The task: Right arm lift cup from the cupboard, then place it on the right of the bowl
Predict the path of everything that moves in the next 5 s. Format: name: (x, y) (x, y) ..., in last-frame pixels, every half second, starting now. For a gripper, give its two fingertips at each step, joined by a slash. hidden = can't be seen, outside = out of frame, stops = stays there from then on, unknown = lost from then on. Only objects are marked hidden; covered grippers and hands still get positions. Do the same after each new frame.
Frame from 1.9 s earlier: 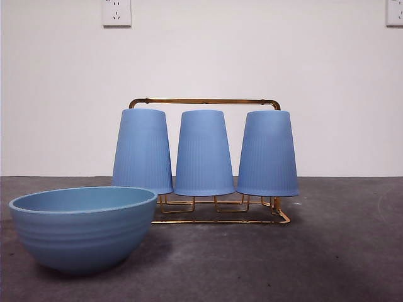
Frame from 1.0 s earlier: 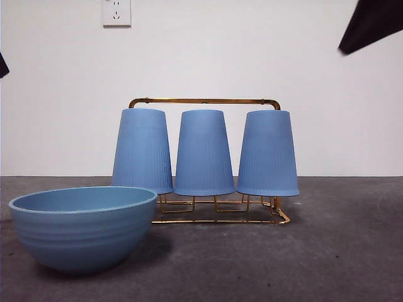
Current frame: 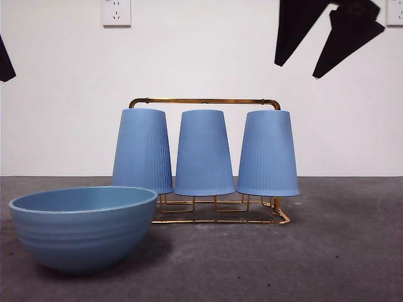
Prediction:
blue ribbed cup: (268, 154) (268, 154) (268, 154) (268, 154) (267, 147) (276, 101) (317, 52) (323, 32) (262, 72) (219, 90) (202, 84)
left gripper: (11, 78)/(0, 91) (18, 75)/(2, 88) (22, 74)/(3, 86) (22, 74)/(3, 86) (22, 74)/(3, 86) (22, 73)/(3, 86) (25, 71)/(2, 87) (39, 59)/(1, 101) (75, 33)/(54, 115) (129, 23)/(119, 102) (156, 31)/(147, 70)
right gripper: (278, 65)/(316, 77) (259, 80)/(298, 90) (247, 102)/(286, 109) (246, 122)/(288, 124) (252, 116)/(285, 115) (256, 79)/(292, 78) outside (356, 0)/(372, 20) (297, 12)/(321, 72) (252, 27)/(278, 99) (240, 26)/(261, 101)

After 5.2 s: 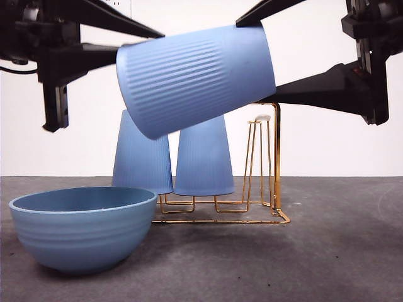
blue ribbed cup: (196, 79) (201, 74) (230, 74) (227, 102) (222, 139) (210, 187) (210, 201) (210, 206) stops
left gripper: (164, 36)/(154, 53) (175, 21)/(168, 32) (216, 18)/(209, 25) (237, 54)/(229, 55) (241, 103)/(235, 100) (229, 155)/(226, 151) (232, 106)/(216, 114) (231, 26)/(197, 51) (107, 48)/(70, 68) (8, 60)/(0, 79) outside
right gripper: (237, 24)/(255, 100) (363, 52)/(391, 112) (390, 65)/(402, 113) (391, 67)/(402, 113) (391, 68)/(402, 114) (393, 71)/(402, 115) (393, 71)/(402, 115) (391, 70)/(402, 113) (367, 74)/(398, 105) (345, 109)/(371, 129) (346, 103)/(351, 109)

